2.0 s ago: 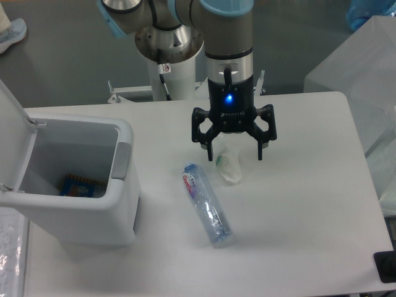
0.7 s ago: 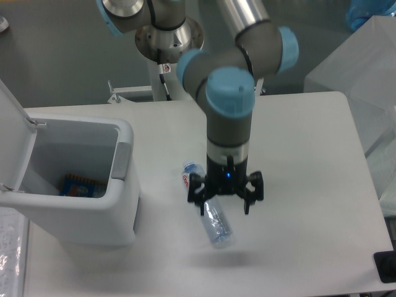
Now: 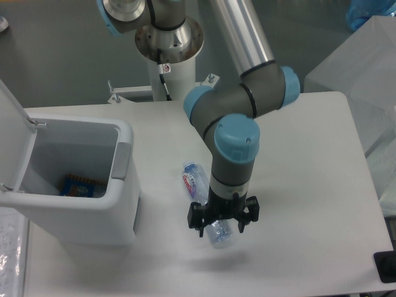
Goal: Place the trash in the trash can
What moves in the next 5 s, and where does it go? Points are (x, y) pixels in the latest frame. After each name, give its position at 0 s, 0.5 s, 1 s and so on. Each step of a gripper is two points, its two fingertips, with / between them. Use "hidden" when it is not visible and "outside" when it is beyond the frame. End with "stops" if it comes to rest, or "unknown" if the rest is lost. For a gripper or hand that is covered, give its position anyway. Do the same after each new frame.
gripper: (240, 229)/(203, 233) (239, 237)/(204, 243) (237, 235)/(203, 242) (235, 231)/(203, 239) (236, 230)/(204, 239) (235, 230)/(205, 238) (235, 230)/(205, 238) (233, 232)/(206, 239) (231, 232)/(207, 239) stops

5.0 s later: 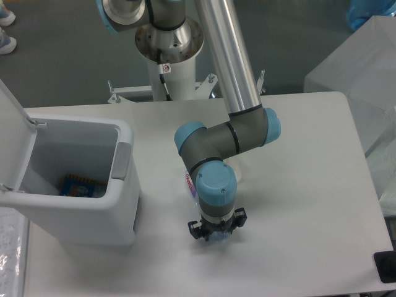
clear plastic bottle: (206, 203) (207, 203) (210, 205) (224, 219) (230, 220) (190, 193) (104, 178) (46, 172) (44, 173) (53, 183) (61, 190)
gripper: (230, 232)/(207, 238) (231, 231)/(210, 237) (234, 235)/(212, 241) (258, 253)/(231, 261) (276, 255)/(240, 264) (235, 219)/(191, 226) (119, 207)/(72, 207) (58, 204)/(15, 200) (50, 189)/(7, 184) (53, 184)/(7, 178) (146, 187)/(92, 187)

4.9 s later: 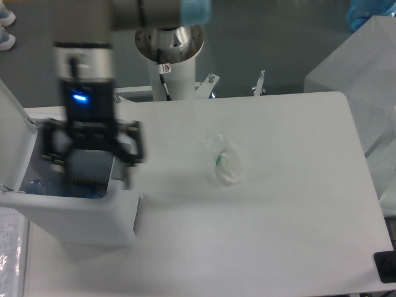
white and green plastic wrapper: (225, 160) (225, 160) (225, 160) (225, 160) (226, 160) (227, 161) (228, 163) (231, 166) (236, 186) (216, 182) (134, 158)
gripper: (106, 184)/(50, 180) (254, 181)/(209, 190) (270, 177)/(231, 177) (254, 165)/(220, 167) (252, 156)/(220, 159) (251, 152)/(220, 156) (241, 154)/(230, 156) (237, 155)/(237, 155) (246, 176)/(246, 176) (235, 161)/(234, 161) (147, 132)/(144, 131)

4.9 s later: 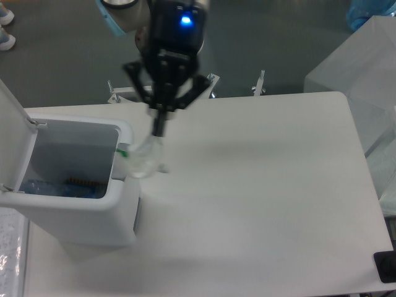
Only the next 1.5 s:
white and green plastic wrapper: (142, 158) (70, 153) (56, 158) (88, 180)
gripper: (158, 133)/(155, 132) (84, 138)/(81, 138) (62, 146)/(56, 143) (85, 153)/(38, 133)

